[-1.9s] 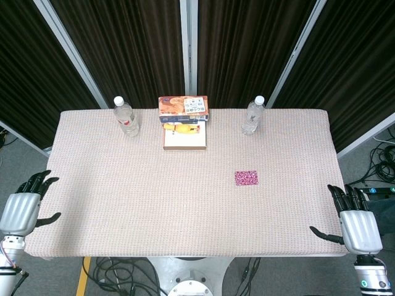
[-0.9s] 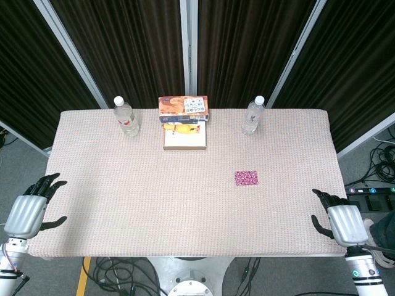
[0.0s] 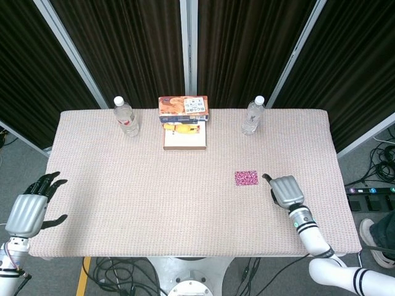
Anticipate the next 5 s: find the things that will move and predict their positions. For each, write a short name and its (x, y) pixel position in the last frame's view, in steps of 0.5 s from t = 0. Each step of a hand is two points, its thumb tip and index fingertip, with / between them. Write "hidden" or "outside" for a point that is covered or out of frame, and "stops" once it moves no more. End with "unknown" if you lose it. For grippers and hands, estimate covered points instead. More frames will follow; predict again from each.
pink patterned playing card: (246, 178) (246, 178) (246, 178) (247, 178) (249, 178) (248, 178) (254, 180) (261, 182) stops
right robot hand: (272, 190)/(263, 176) (256, 188)/(249, 176) (252, 189)/(246, 177) (255, 188)/(249, 177) (257, 187)/(252, 176) (253, 187)/(248, 177) (260, 187)/(255, 177) (268, 187)/(264, 178) (258, 187)/(253, 178) (252, 187)/(248, 178) (254, 187)/(250, 178)

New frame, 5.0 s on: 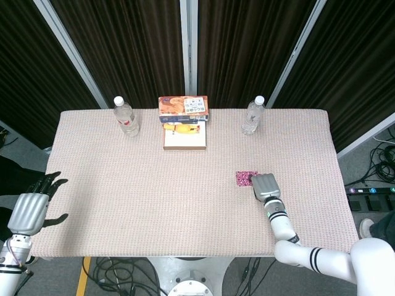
pink patterned playing card: (262, 181) (268, 181) (271, 181) stops
pink patterned playing card: (248, 178) (248, 178) (248, 178) (248, 178) (248, 178) (248, 178) (248, 179) (250, 182) (250, 188) (249, 194) (248, 196)
right robot hand: (254, 187)/(250, 178) (262, 187)/(258, 178) (266, 187)/(262, 178) (262, 187)/(258, 175) (254, 184)/(251, 170) (253, 184)/(249, 172) (254, 185)/(250, 174) (256, 189)/(252, 178) (256, 194)/(252, 183) (256, 199)/(251, 188) (254, 197)/(249, 186)

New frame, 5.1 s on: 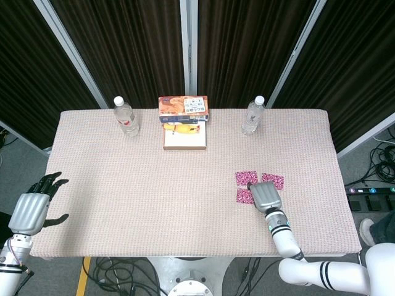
pink patterned playing card: (247, 178) (247, 178) (247, 178) (247, 178) (247, 178) (247, 178) (247, 178) (247, 178) (246, 178) (252, 174) (274, 174)
right robot hand: (253, 197)/(249, 185) (248, 179)/(241, 163) (247, 184)/(241, 163) (248, 185)/(243, 162) (248, 186)/(242, 165) (248, 186)/(243, 165) (249, 186)/(244, 167) (249, 186)/(244, 168) (249, 185)/(244, 167) (256, 181)/(252, 163) (278, 182)/(276, 165)

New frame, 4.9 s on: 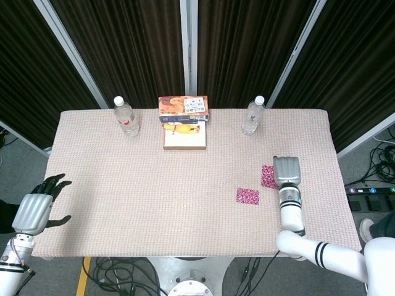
pink patterned playing card: (273, 173) (278, 179) (275, 181) stops
right robot hand: (277, 181)/(275, 163) (282, 186)/(280, 169) (280, 189)/(278, 171) (278, 189)/(277, 171) (277, 189)/(276, 172) (277, 189)/(276, 172) (277, 189)/(276, 172) (276, 189)/(275, 172) (273, 189)/(271, 169) (262, 194)/(258, 174) (252, 201)/(248, 182)

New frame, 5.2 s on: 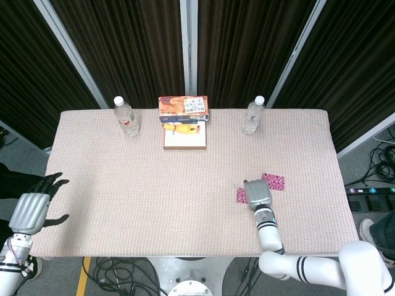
pink patterned playing card: (248, 196) (248, 196) (248, 196) (249, 195) (259, 187) (272, 181) stops
right robot hand: (250, 203)/(246, 184) (249, 203)/(244, 184) (248, 203)/(244, 185) (249, 202)/(246, 184) (261, 193)/(258, 176) (275, 188)/(273, 170) (275, 188)/(274, 169) (274, 188)/(272, 170) stops

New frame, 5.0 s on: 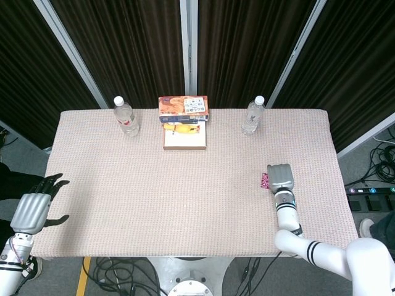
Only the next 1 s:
right robot hand: (272, 189)/(269, 170) (271, 184)/(268, 159) (294, 184)/(309, 159)

